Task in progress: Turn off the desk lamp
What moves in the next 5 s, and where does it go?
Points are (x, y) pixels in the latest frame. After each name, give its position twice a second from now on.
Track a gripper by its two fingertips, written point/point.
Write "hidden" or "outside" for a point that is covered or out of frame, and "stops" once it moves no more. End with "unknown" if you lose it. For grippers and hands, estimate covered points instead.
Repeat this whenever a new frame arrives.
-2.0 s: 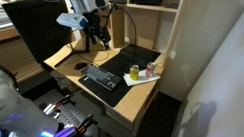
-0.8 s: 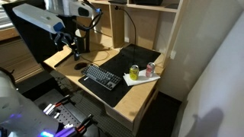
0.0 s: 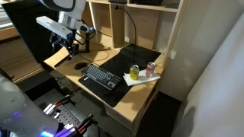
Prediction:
gripper: (70, 60)/(56, 52) (83, 58)/(76, 48) (88, 56)/(83, 47) (96, 50)/(95, 41) (97, 48)/(98, 39) (97, 44)/(101, 36) (100, 45)/(106, 38) (100, 47)/(107, 42) (99, 49)/(107, 46) (104, 46)/(114, 44) (111, 51)/(119, 48)

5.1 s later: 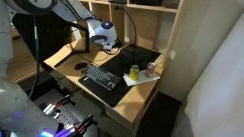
gripper: (111, 52)/(119, 48) (111, 51)/(120, 48) (110, 56)/(117, 52) (114, 53)/(121, 49) (115, 55)/(121, 50) (117, 54)/(123, 50) (117, 55)/(123, 50) (116, 53)/(123, 49) (116, 54)/(122, 50) (114, 45)/(121, 42) (114, 45)/(121, 42)

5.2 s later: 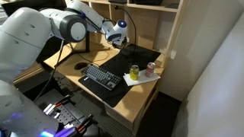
gripper: (116, 47)/(123, 44) (118, 52)/(125, 50) (118, 55)/(125, 53) (118, 56)/(124, 53) (120, 55)/(125, 53) (123, 54)/(124, 54) (122, 55)/(123, 54) (119, 56)/(123, 55) (118, 53)/(124, 50) (118, 51)/(124, 48) (117, 54)/(124, 50)

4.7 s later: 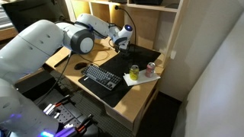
gripper: (117, 53)/(124, 49) (118, 54)/(124, 51) (118, 55)/(125, 52) (119, 55)/(125, 52) (121, 54)/(125, 52) (123, 54)/(124, 53) (119, 55)/(124, 53) (118, 56)/(124, 53) (118, 55)/(124, 52) (119, 54)/(122, 52) (119, 54)/(121, 54)

